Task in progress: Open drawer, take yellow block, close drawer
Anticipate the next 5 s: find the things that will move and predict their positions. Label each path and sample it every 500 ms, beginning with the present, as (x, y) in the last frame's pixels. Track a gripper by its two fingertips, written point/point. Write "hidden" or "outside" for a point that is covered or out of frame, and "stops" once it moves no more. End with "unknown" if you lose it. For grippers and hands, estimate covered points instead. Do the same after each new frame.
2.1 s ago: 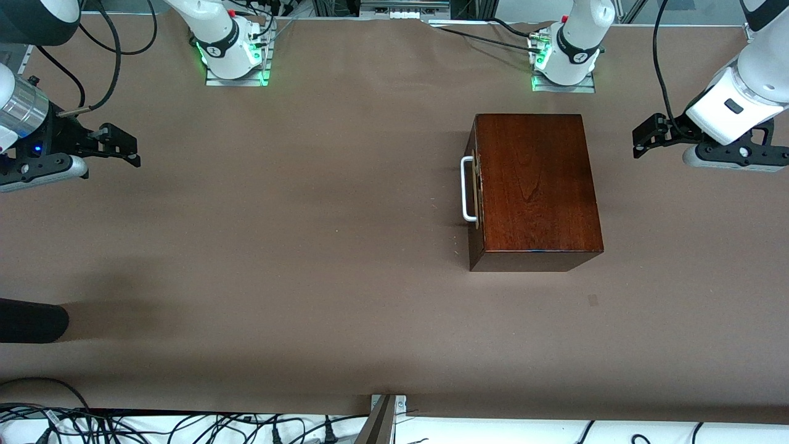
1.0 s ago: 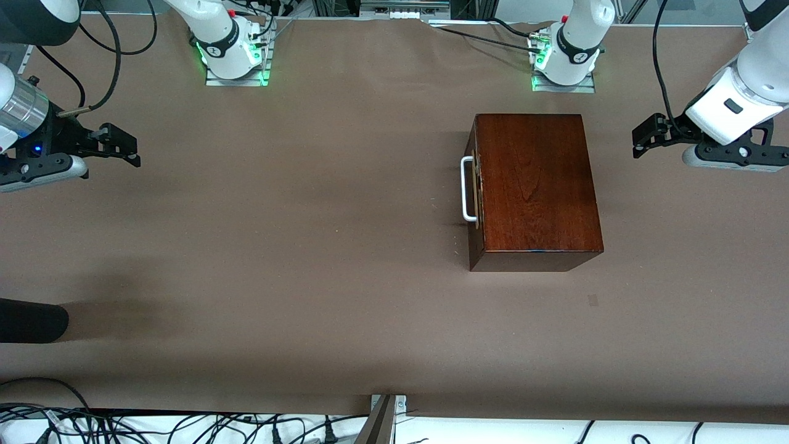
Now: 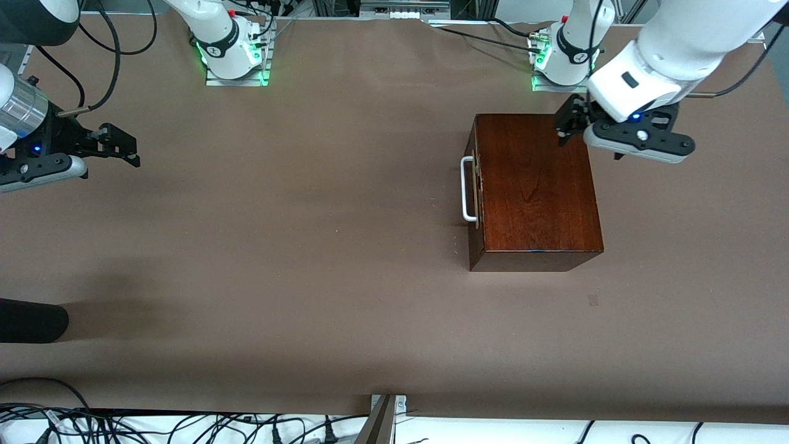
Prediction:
wooden drawer with white handle: (520, 194) (520, 194) (520, 194) (520, 194) (520, 194) (520, 194) (520, 194) (520, 194) (510, 194) (481, 194) (476, 194)
yellow block: hidden hidden hidden hidden hidden hidden hidden hidden (483, 171) (458, 171) (451, 171)
robot's left gripper: (560, 141)/(611, 153) (468, 139)/(514, 141) (417, 159)/(455, 161) (437, 189)/(473, 189) (438, 194)/(473, 193) (436, 194)/(471, 193) (431, 188)/(465, 188) (432, 189)/(465, 188) (419, 191)/(453, 189) (391, 190)/(425, 187) (384, 192)/(418, 189)

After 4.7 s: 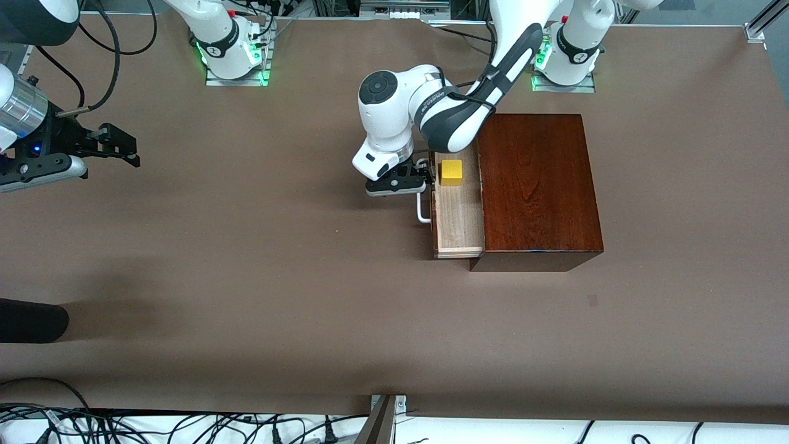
robot's left gripper: (385, 192)/(419, 189) (384, 193)/(418, 190) (387, 189)/(423, 184) (435, 181)/(478, 180) (536, 173)/(586, 180) (599, 166)/(650, 179) (648, 165)/(697, 175) stops
robot's right gripper: (88, 172)/(135, 162) (87, 172)/(135, 162) (82, 172)/(129, 163) (79, 174)/(127, 165) (94, 175)/(141, 164) (174, 165)/(215, 142) (333, 136)/(355, 102) (425, 152)/(434, 119) (449, 174)/(451, 144) (449, 180)/(449, 150) (449, 186)/(448, 156)

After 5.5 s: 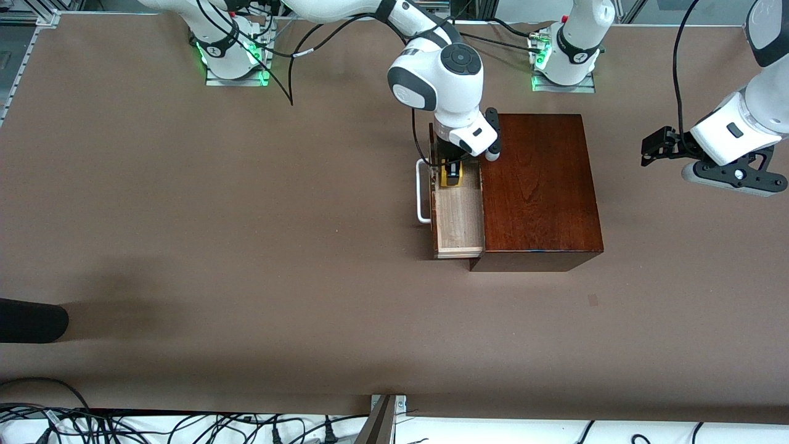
wooden drawer with white handle: (476, 194) (476, 194) (476, 194) (476, 194) (476, 194) (476, 194) (476, 194) (476, 194) (476, 194) (490, 194) (517, 194)
yellow block: (451, 171) (452, 157) (413, 144) (314, 173) (204, 199) (159, 205) (181, 211) (204, 217) (222, 214) (228, 208) (228, 207)
robot's left gripper: (645, 161)/(693, 171) (645, 161)/(693, 171) (643, 160)/(691, 171) (614, 155)/(660, 170) (528, 146)/(568, 172) (468, 138)/(497, 170) (405, 130)/(419, 163) (395, 158)/(401, 190) (413, 172)/(415, 204) (426, 171)/(427, 204) (454, 177)/(457, 211)
robot's right gripper: (451, 184)/(450, 166) (449, 175)/(450, 157) (422, 143)/(430, 123) (291, 190)/(314, 172) (178, 208)/(207, 194) (138, 203)/(162, 195) (172, 212)/(194, 208) (195, 218)/(214, 217) (213, 215)/(232, 214) (218, 209)/(237, 208) (200, 211)/(233, 208)

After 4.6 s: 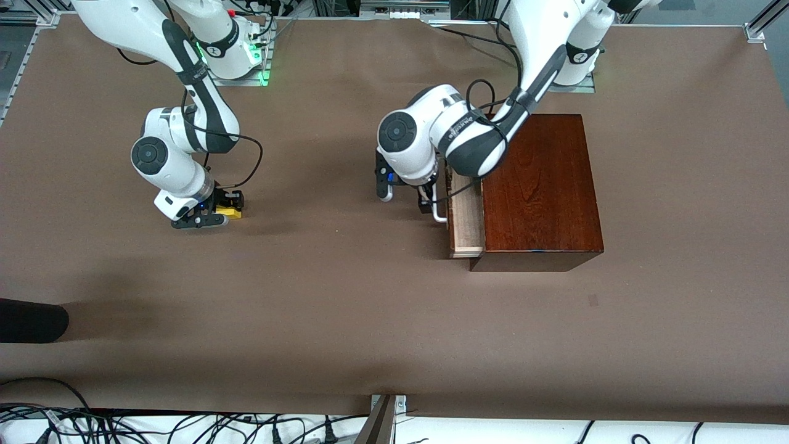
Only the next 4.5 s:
wooden drawer with white handle: (492, 194) (519, 194) stops
robot's left gripper: (429, 171)/(431, 204) (455, 177)/(457, 211) (458, 176)/(461, 210) (457, 175)/(460, 209) (418, 147)/(438, 177) (469, 159)/(501, 186) (547, 179)/(592, 198) (631, 168)/(680, 174) (645, 160)/(694, 164) (643, 159)/(692, 164)
robot's right gripper: (218, 209)/(237, 208) (197, 210)/(231, 207) (156, 188)/(197, 182) (115, 176)/(160, 167) (94, 166)/(140, 158) (89, 165)/(136, 156) (85, 166)/(133, 158) stops

